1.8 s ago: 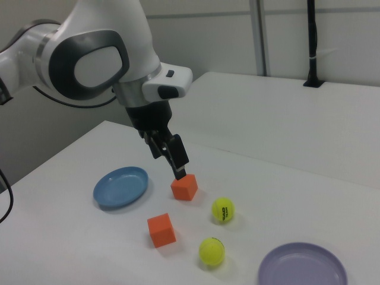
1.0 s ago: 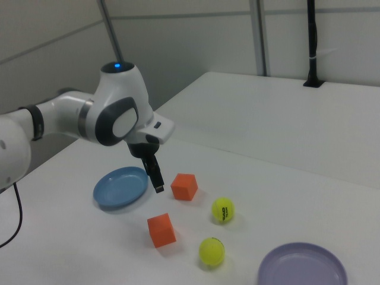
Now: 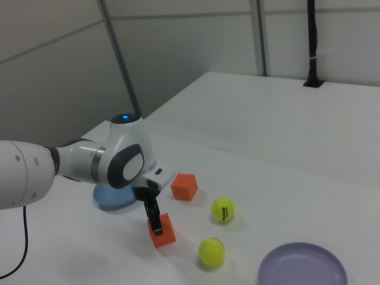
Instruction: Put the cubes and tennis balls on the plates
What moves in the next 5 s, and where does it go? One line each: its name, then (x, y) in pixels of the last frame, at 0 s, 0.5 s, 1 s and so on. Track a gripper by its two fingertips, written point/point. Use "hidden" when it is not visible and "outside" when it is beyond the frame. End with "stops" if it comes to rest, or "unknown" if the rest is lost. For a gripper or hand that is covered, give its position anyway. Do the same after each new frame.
orange cube: (161, 230) (161, 230) (154, 222) (136, 202) (118, 183) (113, 181) (116, 188) stops
gripper: (159, 233)/(155, 213) (164, 242)/(158, 223) (167, 233)/(162, 220) (140, 175)/(132, 164) (119, 176)/(110, 167) (123, 185)/(113, 176) (123, 187)/(110, 173) (145, 164)/(130, 151) (185, 168)/(165, 160) (198, 174)/(176, 165) (194, 180)/(172, 171)

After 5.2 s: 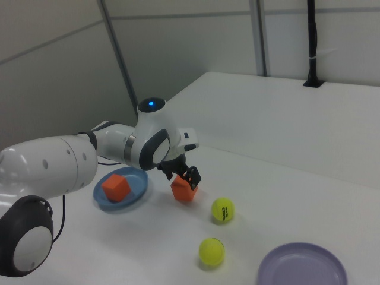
orange cube: (184, 187) (183, 187) (179, 185) (162, 174) (145, 163) (131, 164) (118, 172) (113, 174) stops
gripper: (194, 187)/(172, 178) (189, 195)/(168, 187) (189, 189)/(167, 182) (187, 186)/(171, 181) (166, 169)/(152, 163) (118, 168)/(106, 163) (117, 174)/(107, 168) (115, 175)/(105, 169) (116, 173)/(103, 165) (114, 148)/(100, 136) (160, 166)/(146, 147)

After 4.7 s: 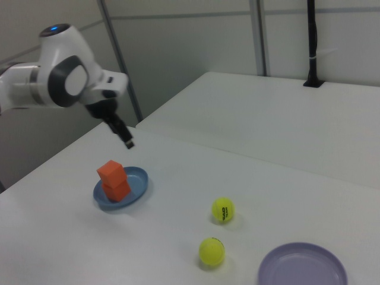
yellow tennis ball: (212, 252) (212, 252) (212, 252) (212, 252) (212, 252) (212, 252) (238, 260) (270, 270) (280, 276) (274, 280) (274, 280)
gripper: (131, 146)/(117, 132) (172, 181)/(157, 161) (191, 218)/(176, 195) (211, 241)/(196, 216) (216, 252)/(201, 228) (220, 265)/(206, 240) (235, 256)/(224, 237) (292, 277)/(280, 253) outside/(283, 261) (268, 224)/(247, 198) (222, 197)/(201, 178)

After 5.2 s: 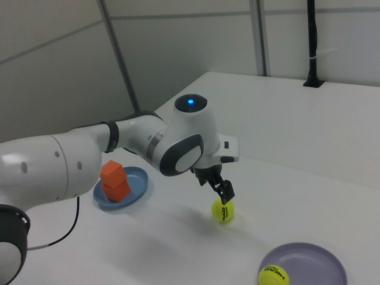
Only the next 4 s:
yellow tennis ball: (223, 210) (225, 211) (226, 212) (256, 226) (286, 240) (290, 248) (287, 253) (285, 256) (285, 255)
gripper: (224, 201)/(204, 184) (231, 212)/(211, 196) (234, 222)/(218, 209) (259, 209)/(245, 194) (299, 251)/(285, 231) (302, 266)/(288, 243) (269, 227)/(251, 201) (207, 179)/(186, 158) (193, 177)/(172, 157)

